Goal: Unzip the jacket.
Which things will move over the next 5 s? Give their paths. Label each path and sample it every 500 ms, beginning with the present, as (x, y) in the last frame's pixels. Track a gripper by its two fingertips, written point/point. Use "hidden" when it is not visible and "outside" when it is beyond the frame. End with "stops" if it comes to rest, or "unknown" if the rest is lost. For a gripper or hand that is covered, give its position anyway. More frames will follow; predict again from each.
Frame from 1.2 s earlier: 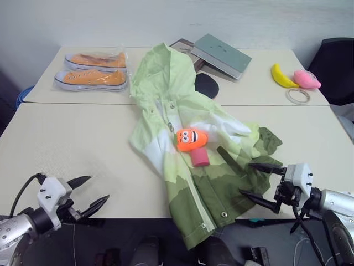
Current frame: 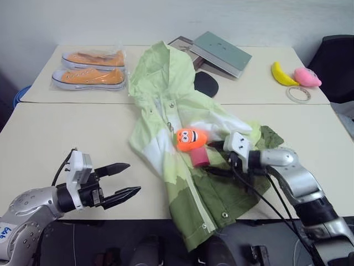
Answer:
green and white hooded jacket: (196, 144) (196, 144) (196, 144) (196, 144) (199, 144) (204, 144) (200, 150) (195, 158) (194, 163) (198, 165) (200, 166)
pink foam block: (199, 157) (198, 153) (247, 136) (302, 132) (313, 136) (306, 134) (306, 136) (302, 136) (302, 137) hidden (301, 135)
orange plush carrot keychain: (190, 139) (188, 135) (189, 136) (189, 136) (192, 136) (197, 135) (194, 139) (190, 151) (193, 160) (204, 161) (208, 161)
left gripper: (131, 165)/(141, 188) (135, 166)/(146, 189) (139, 166)/(149, 189) (145, 160)/(155, 182) (153, 145)/(162, 166) (162, 128)/(168, 146) (160, 140)/(162, 149) (150, 164)/(152, 170) (149, 184)/(151, 191) (160, 194)/(162, 200) (167, 190)/(169, 196)
right gripper: (207, 144)/(201, 168) (199, 148)/(194, 162) (242, 139)/(237, 146) (303, 135)/(291, 140) (298, 141)/(283, 153) (256, 145)/(240, 169) (249, 161)/(235, 186) (254, 171)/(246, 188) (268, 152)/(265, 161) (280, 120)/(278, 124) (283, 128)/(272, 136)

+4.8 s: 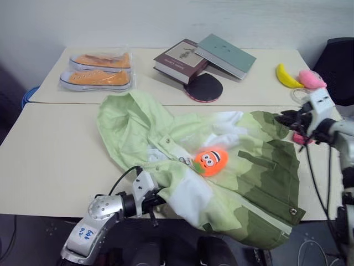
green and white hooded jacket: (203, 167) (196, 165) (196, 164) (195, 157) (195, 155) (196, 156) (199, 157) (199, 157) (199, 157) (197, 151) (196, 151)
orange plush carrot keychain: (210, 161) (205, 161) (204, 158) (201, 146) (205, 145) (206, 146) (235, 149) (270, 154) (304, 158) (350, 130) (352, 154)
left gripper: (172, 191)/(174, 197) (161, 188)/(164, 194) (162, 187)/(164, 194) (166, 191)/(168, 201) (171, 183)/(175, 199) (136, 157)/(142, 185) (152, 146)/(156, 173) (156, 144)/(162, 168) (161, 143)/(168, 163) (159, 143)/(167, 163) (153, 139)/(163, 158)
right gripper: (280, 112)/(274, 117) (282, 143)/(268, 153) (262, 134)/(255, 142) (252, 104)/(249, 109) (260, 108)/(253, 120) (252, 127)/(247, 156) (253, 139)/(251, 161) (281, 147)/(278, 161) (309, 155)/(305, 161) outside outside

